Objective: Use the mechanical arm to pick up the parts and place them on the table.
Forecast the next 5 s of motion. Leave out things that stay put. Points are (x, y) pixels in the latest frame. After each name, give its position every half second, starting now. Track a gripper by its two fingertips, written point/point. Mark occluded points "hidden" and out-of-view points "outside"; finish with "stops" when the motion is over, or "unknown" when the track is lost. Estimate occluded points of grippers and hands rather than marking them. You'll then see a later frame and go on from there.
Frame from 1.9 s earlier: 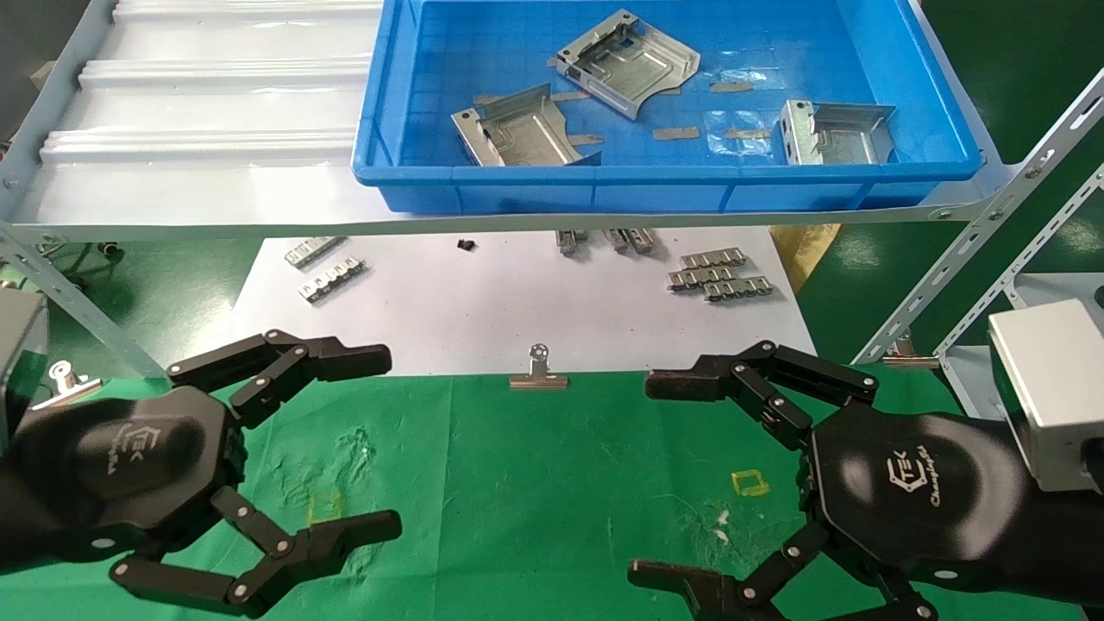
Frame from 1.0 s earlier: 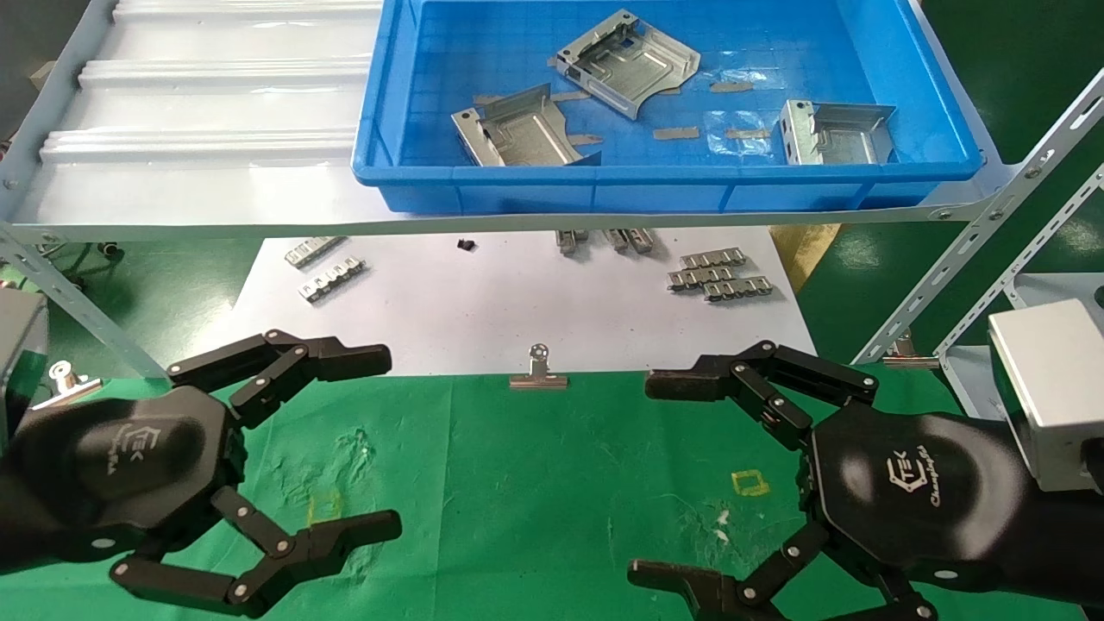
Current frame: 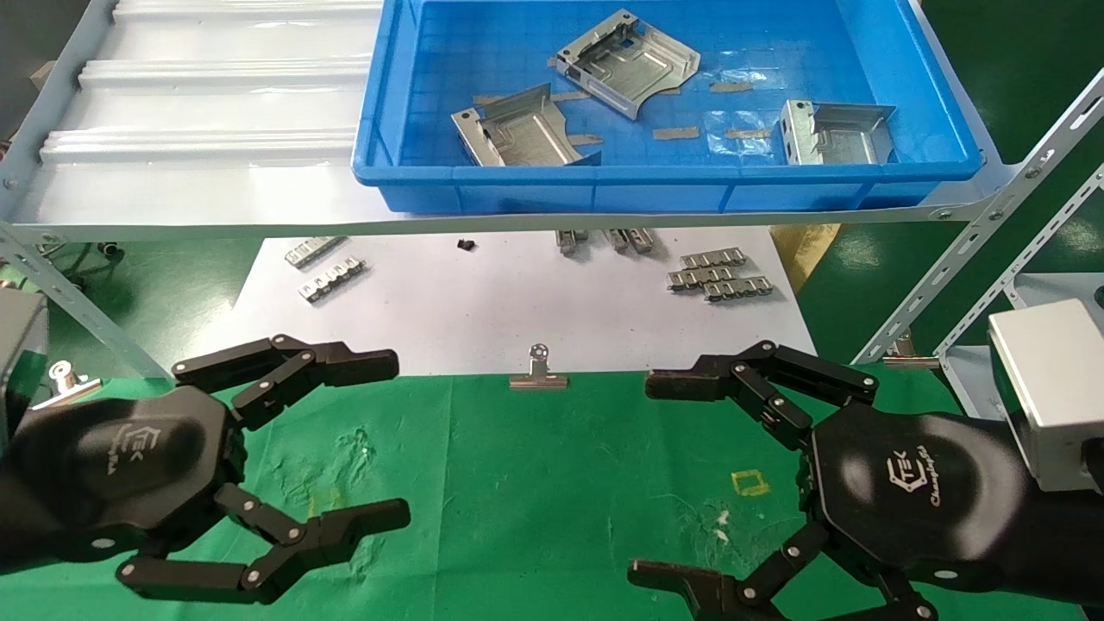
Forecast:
silver sheet-metal bracket: (626, 64) (626, 64) (626, 64) (626, 64) (626, 64) (626, 64) (626, 64) (626, 63) (630, 49) (641, 17) (649, 19)
robot's left gripper: (393, 485)/(389, 352) (407, 458)/(403, 369) (416, 426)/(414, 394) (416, 413)/(416, 406) (416, 413)/(416, 406) (416, 413)/(416, 406) (416, 423)/(415, 397) (409, 455)/(405, 371) (393, 484)/(390, 353) (388, 493)/(384, 348) (388, 493)/(384, 348)
robot's right gripper: (652, 594)/(654, 435) (652, 594)/(654, 435) (652, 594)/(654, 435) (638, 501)/(650, 366) (583, 162)/(628, 93) (574, 97)/(627, 50) (560, 112)/(607, 75) (564, 112)/(593, 91) (578, 107)/(587, 100) (594, 67)/(597, 64) (600, 96)/(602, 92)

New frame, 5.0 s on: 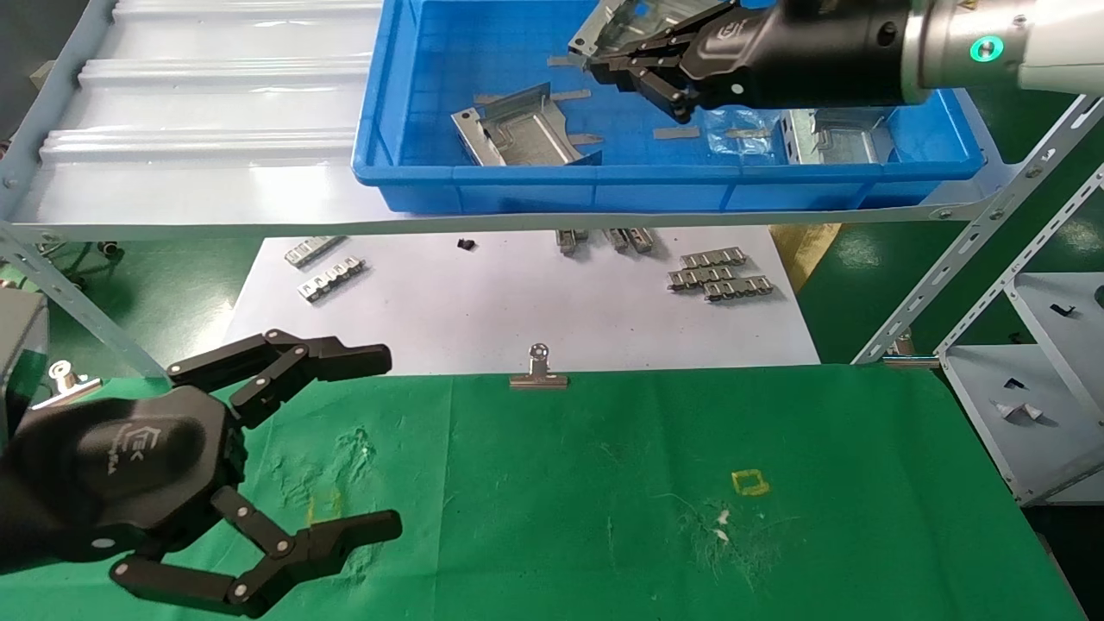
silver sheet-metal bracket: (649, 19) (688, 134) (728, 297) (769, 493) (762, 458) (756, 467) (761, 478) stops
robot's right gripper: (600, 96)/(602, 92) (656, 192)/(657, 187) (715, 441)/(715, 436) (761, 540)/(760, 536) (756, 510)/(755, 506) (756, 536)/(755, 532) (767, 541)/(764, 533) (730, 506)/(724, 472) (722, 517)/(712, 450) (667, 536)/(663, 448) (629, 538)/(631, 438)

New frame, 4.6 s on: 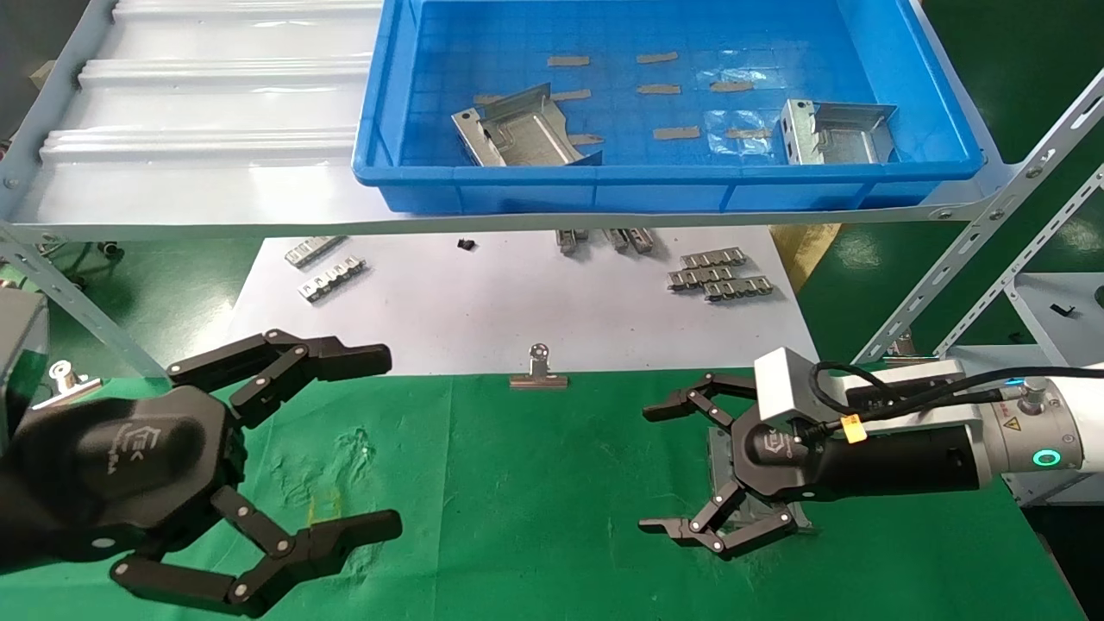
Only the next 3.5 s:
robot's right gripper: (657, 538)/(654, 447) (625, 538)/(629, 435) (628, 548)/(634, 424) (651, 596)/(653, 436) stops

